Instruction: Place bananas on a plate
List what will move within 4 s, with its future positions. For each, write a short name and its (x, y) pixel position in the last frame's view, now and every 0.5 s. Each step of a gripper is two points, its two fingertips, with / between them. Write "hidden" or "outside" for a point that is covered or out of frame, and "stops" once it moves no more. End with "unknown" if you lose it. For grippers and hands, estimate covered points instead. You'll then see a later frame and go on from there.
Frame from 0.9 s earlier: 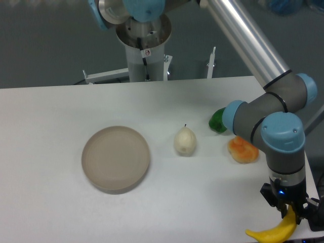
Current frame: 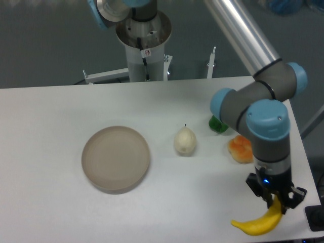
yellow banana: (263, 222) (215, 206) (166, 191) (118, 176) (117, 168) (116, 160) (117, 164) (118, 168) (118, 170)
black robot gripper: (269, 206)/(284, 212) (220, 191)/(234, 196) (171, 176)/(184, 180) (122, 161)/(134, 164) (121, 156)/(133, 160) (119, 150)/(131, 155) (118, 151)/(135, 158) (117, 152)/(139, 161) (116, 152)/(141, 162)

